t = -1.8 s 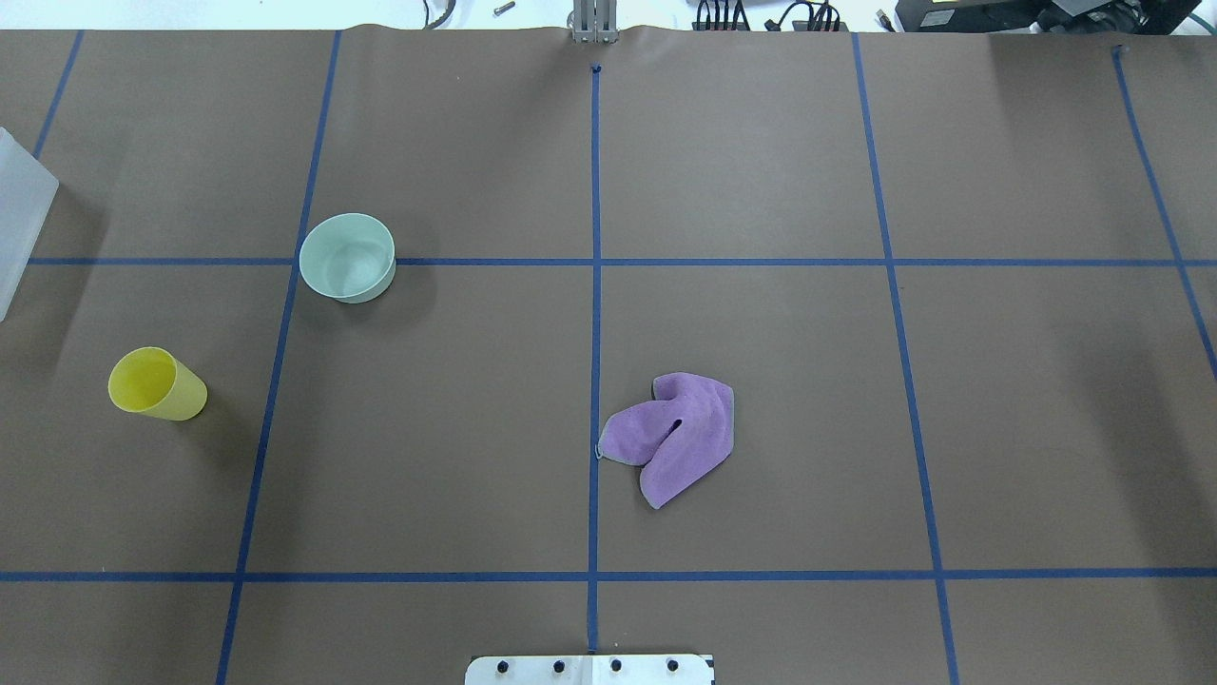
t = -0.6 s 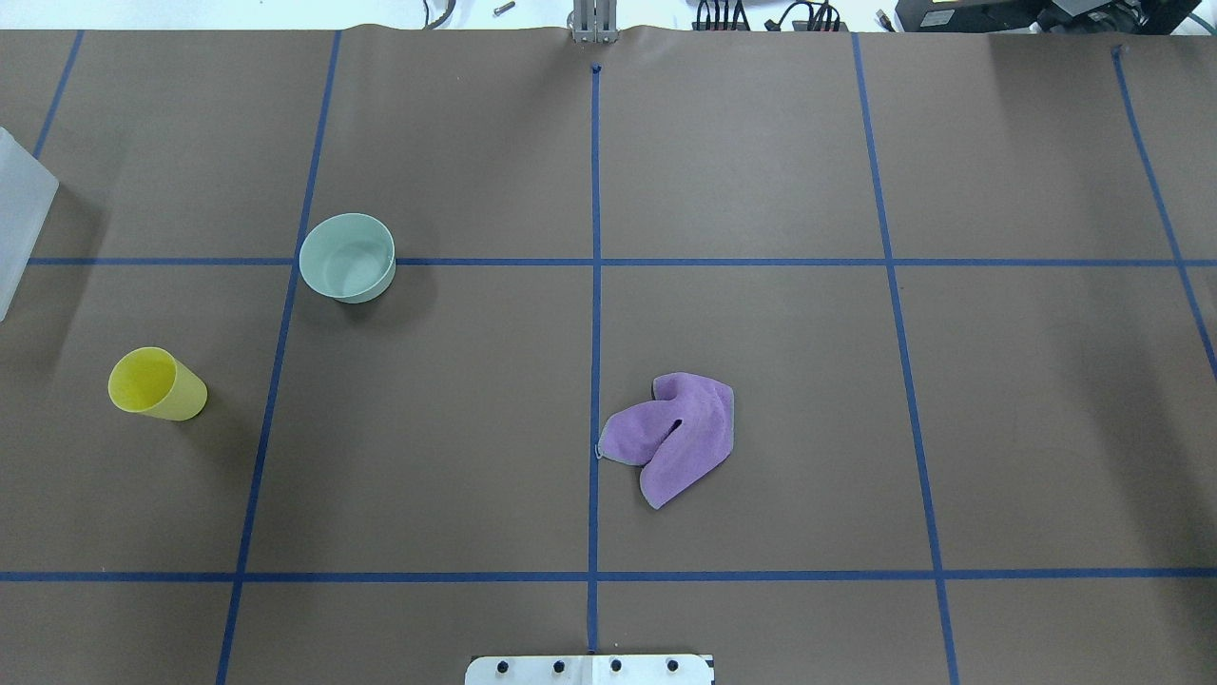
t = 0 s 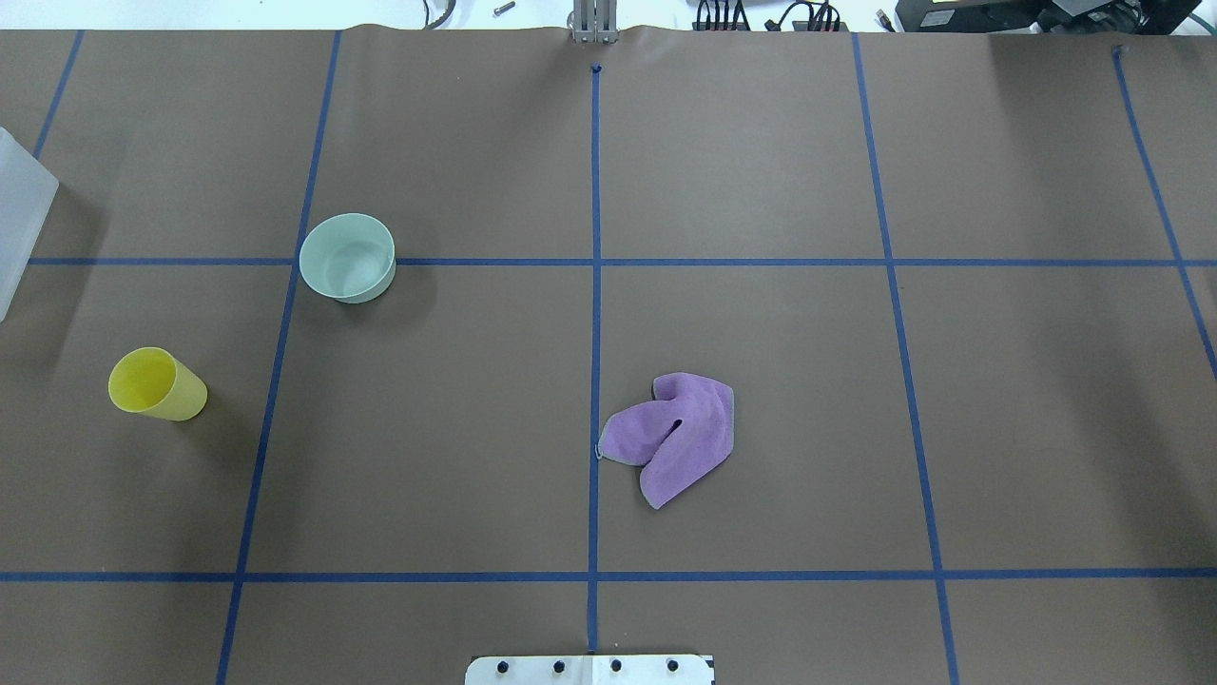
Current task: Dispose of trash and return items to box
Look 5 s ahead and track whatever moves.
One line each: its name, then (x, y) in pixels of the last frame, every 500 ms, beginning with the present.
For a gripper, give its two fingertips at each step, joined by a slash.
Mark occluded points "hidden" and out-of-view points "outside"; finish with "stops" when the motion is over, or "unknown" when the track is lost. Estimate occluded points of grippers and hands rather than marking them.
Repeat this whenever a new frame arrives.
yellow cup: (158, 384) (158, 384) (158, 384) (158, 384) (158, 384) (153, 377) (129, 356) (8, 278) hidden hidden hidden
robot's left gripper: outside outside (36, 325)/(91, 328) (116, 358)/(172, 358) (156, 378)/(198, 381) (183, 386)/(196, 388) (166, 369)/(167, 369) (9, 279)/(10, 279) outside outside outside
robot's right gripper: outside (1170, 253)/outside (1073, 278)/(1159, 274) (1060, 284)/(1145, 280) (1059, 285)/(1144, 281) (1058, 285)/(1143, 281) (1058, 286)/(1143, 281) (1055, 289)/(1139, 284) stops

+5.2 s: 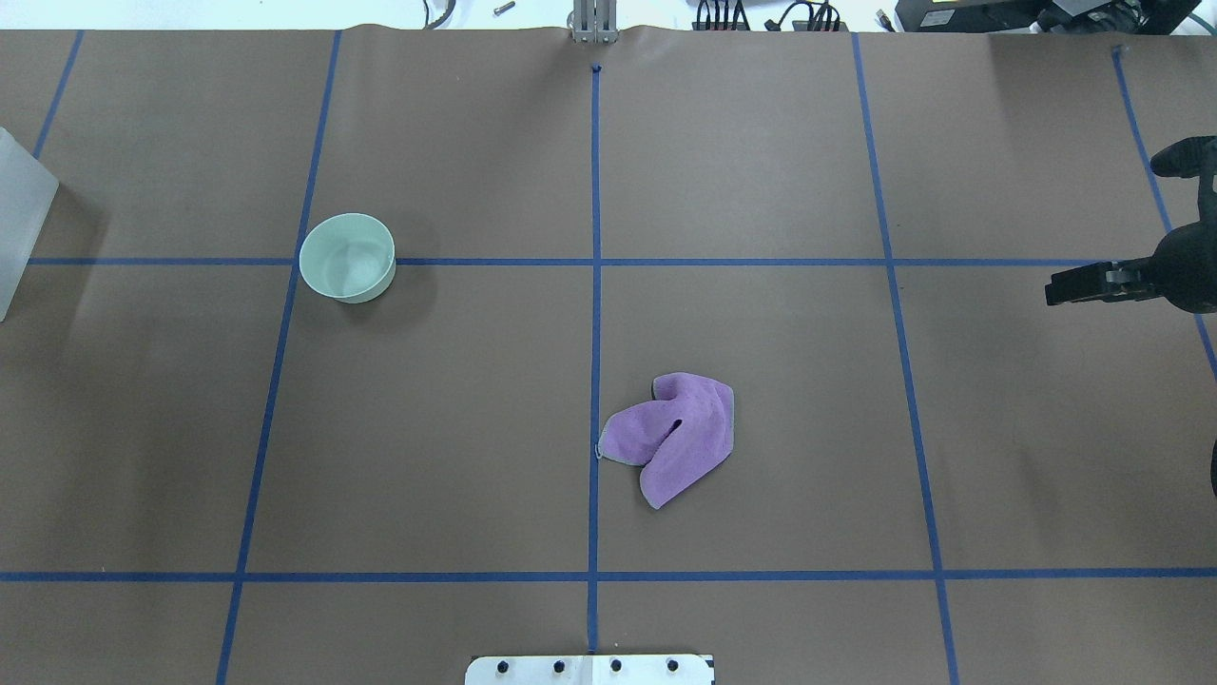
mint green bowl: (348, 257) (348, 257) (348, 257) (348, 257) (348, 257) (348, 257) (355, 252) (365, 246) (373, 242) hidden hidden
robot's left gripper: outside outside outside (117, 207)/(178, 204) (285, 261)/(345, 251) (321, 276)/(377, 268) (353, 288)/(397, 282) (383, 285)/(387, 285) (359, 263)/(361, 263) (207, 237)/(209, 237) outside

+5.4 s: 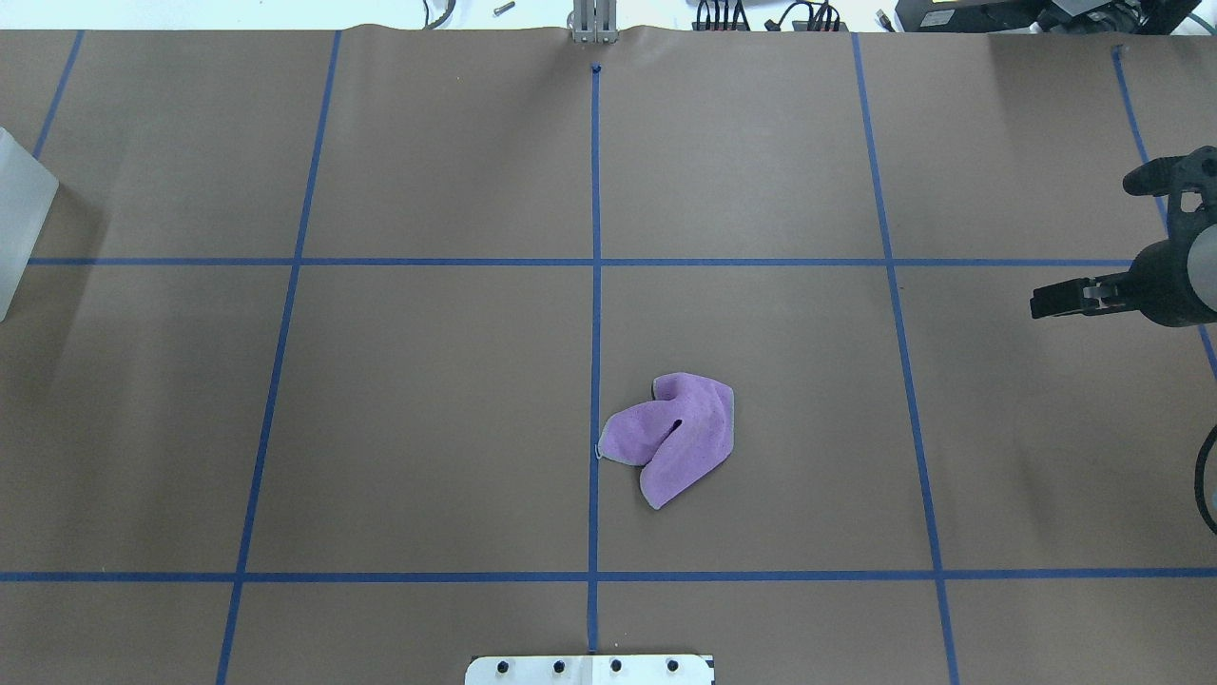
robot's right gripper: (1035, 306)/(1118, 299) (1033, 308)/(1116, 300) (1032, 307)/(1115, 299) (1032, 306)/(1116, 298) (1027, 301)/(1110, 292) (1018, 301)/(1101, 294) (937, 295)/(1016, 294) (784, 324)/(863, 330) (696, 403)/(770, 413) (674, 425)/(726, 432) (671, 420)/(717, 426)

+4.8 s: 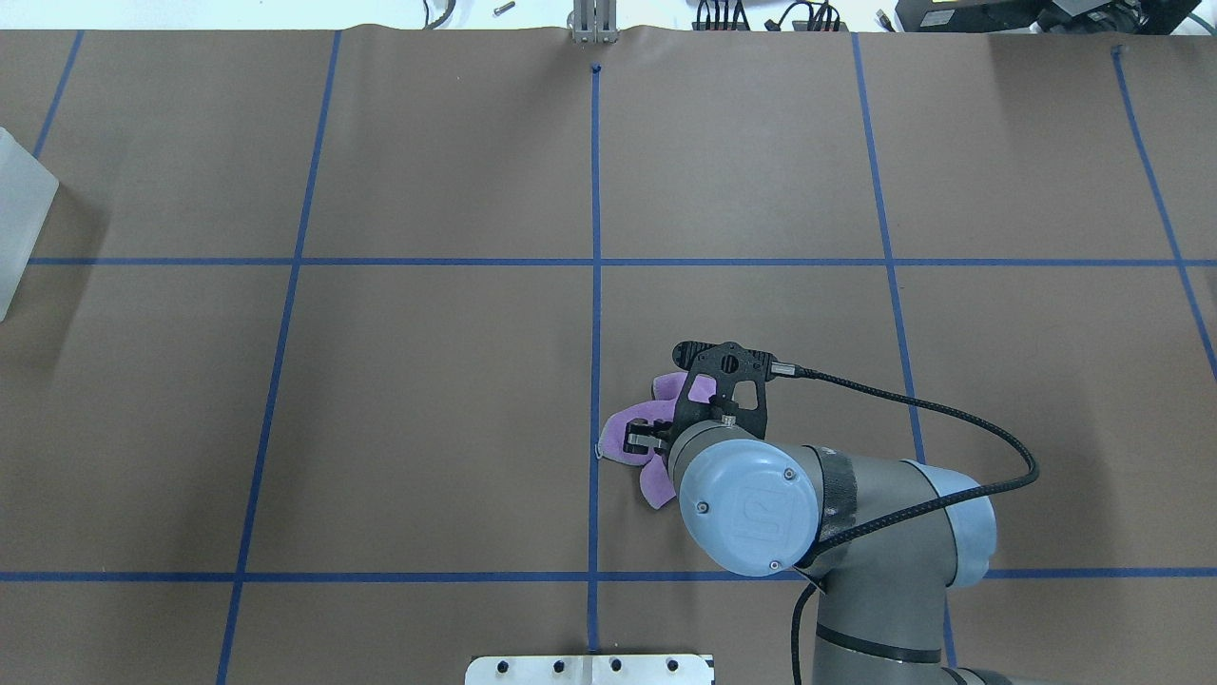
purple cloth: (673, 436) (673, 436) (670, 430) (666, 424) (671, 391) (829, 312) (1029, 246) (1198, 242) hidden hidden hidden
robot's right gripper: (669, 422)/(718, 429) (676, 414)/(712, 419) (677, 407)/(708, 411) (689, 407)/(695, 408) (700, 365)/(702, 366) (832, 256)/(834, 256) (1083, 191)/(1085, 191) outside outside outside outside

